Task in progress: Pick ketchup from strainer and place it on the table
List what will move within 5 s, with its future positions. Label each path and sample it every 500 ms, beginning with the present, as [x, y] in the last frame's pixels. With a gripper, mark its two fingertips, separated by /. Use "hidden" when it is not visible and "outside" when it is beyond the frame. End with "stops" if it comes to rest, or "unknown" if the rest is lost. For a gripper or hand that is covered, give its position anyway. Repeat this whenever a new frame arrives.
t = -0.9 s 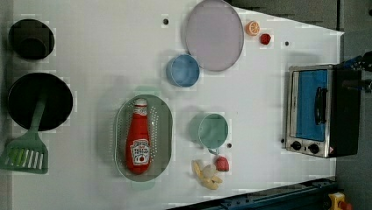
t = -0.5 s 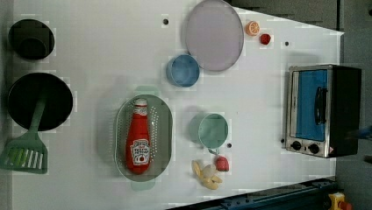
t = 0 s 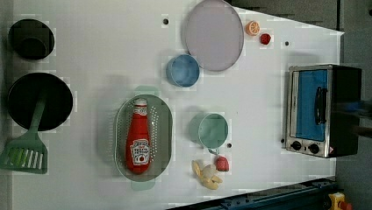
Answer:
red ketchup bottle: [138, 139] [138, 139] [138, 139] [138, 139] [138, 139] [138, 138] [148, 143] [182, 133] [230, 100] [275, 99] [271, 101]
robot gripper: [332, 107]/[352, 129] [215, 132]/[230, 131] [183, 137]/[200, 137] [150, 142]/[170, 143] [124, 146]/[145, 146] [127, 141]/[146, 141] [136, 144]/[156, 146] [169, 135]/[189, 138] [218, 100]/[237, 103] [267, 96]/[283, 102] [263, 99]/[278, 106]

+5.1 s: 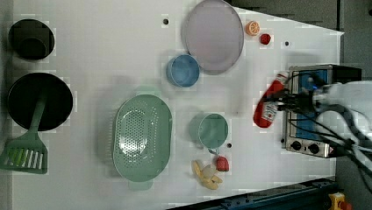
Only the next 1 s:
red ketchup bottle: [270, 102] [251, 108] [243, 110]
robot gripper: [262, 100]/[277, 107] [242, 105]/[259, 113] [254, 103]/[272, 114]

